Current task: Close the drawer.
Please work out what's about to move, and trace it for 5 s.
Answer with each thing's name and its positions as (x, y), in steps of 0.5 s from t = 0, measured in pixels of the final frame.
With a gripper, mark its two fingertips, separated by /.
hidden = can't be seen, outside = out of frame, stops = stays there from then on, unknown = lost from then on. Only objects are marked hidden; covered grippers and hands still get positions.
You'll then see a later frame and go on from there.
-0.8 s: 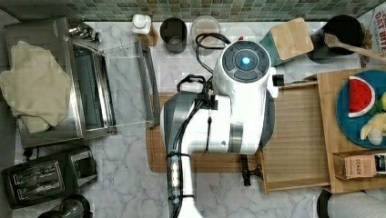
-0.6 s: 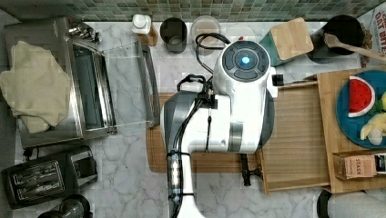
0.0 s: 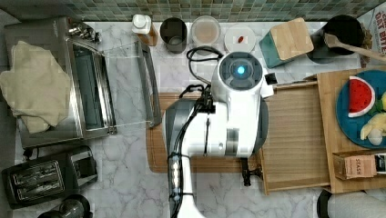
wooden drawer with black handle: (289, 138) (289, 138) (289, 138) (289, 138) (292, 138) (296, 137) (306, 136) (326, 134) (343, 131) (349, 131) (349, 131)
gripper: (228, 107)/(223, 104) (222, 118)/(216, 119) (225, 118)/(219, 119) (222, 139)/(217, 140) (224, 149)/(219, 149) (240, 142)/(235, 143) (250, 139)/(246, 140) (272, 129)/(267, 130) (299, 126)/(294, 127) (303, 125)/(298, 126) (303, 125)/(298, 126)

